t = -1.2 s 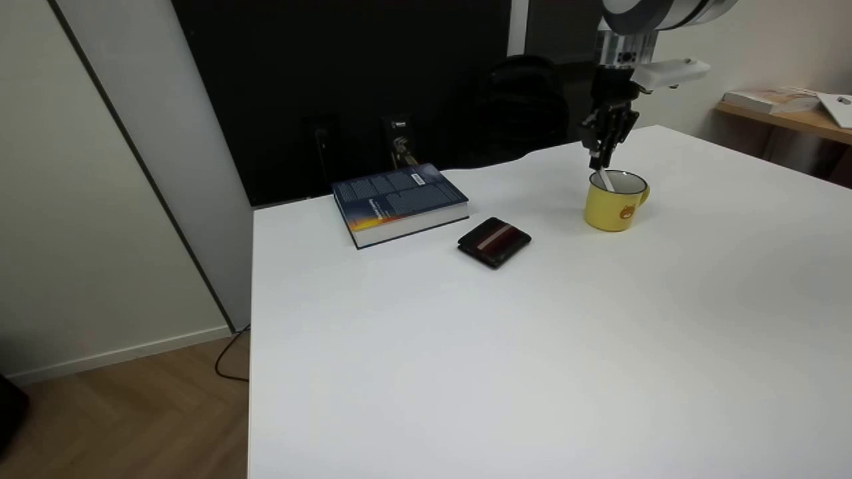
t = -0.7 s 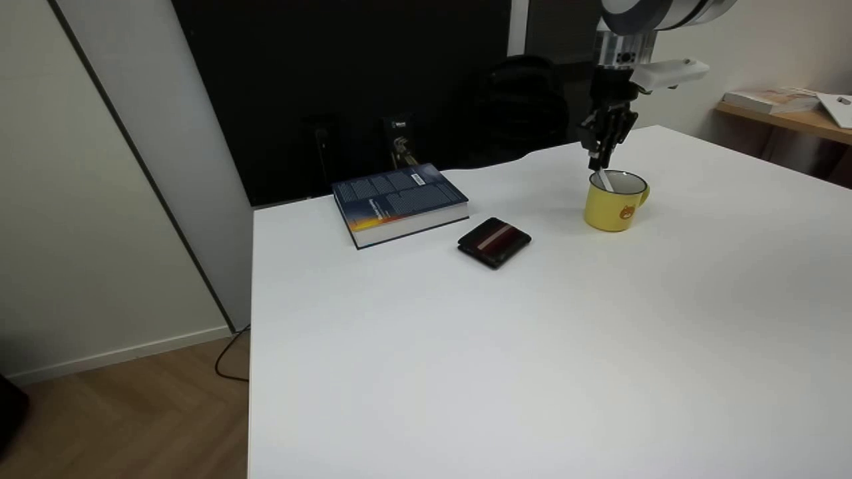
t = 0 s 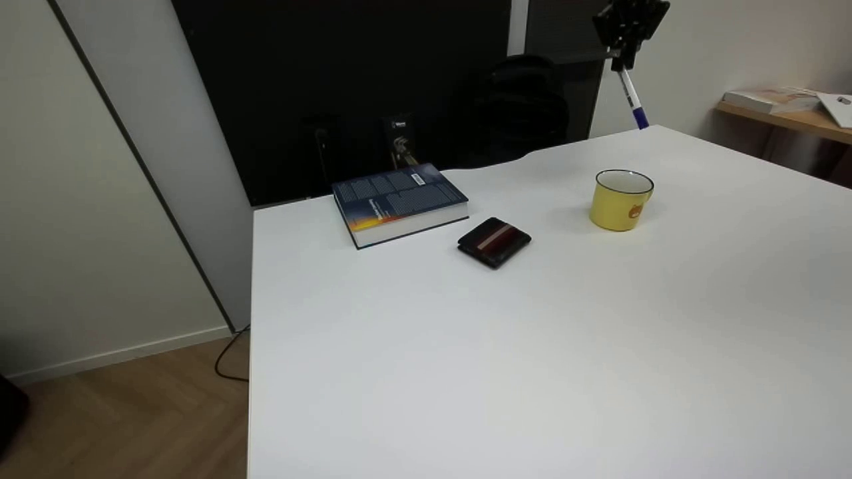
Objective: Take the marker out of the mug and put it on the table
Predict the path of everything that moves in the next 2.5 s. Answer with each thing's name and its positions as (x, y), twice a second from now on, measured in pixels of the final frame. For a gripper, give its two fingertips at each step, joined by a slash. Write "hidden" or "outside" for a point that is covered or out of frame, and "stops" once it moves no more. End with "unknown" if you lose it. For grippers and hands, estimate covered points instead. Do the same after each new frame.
white marker with blue cap: (631, 94) (632, 94) (637, 149) (646, 195) (641, 225) (602, 251)
gripper: (625, 70)/(617, 72) (623, 65)/(616, 66) (625, 122)/(617, 123) (630, 170)/(622, 170) (634, 189)/(623, 190) (644, 180)/(610, 184)

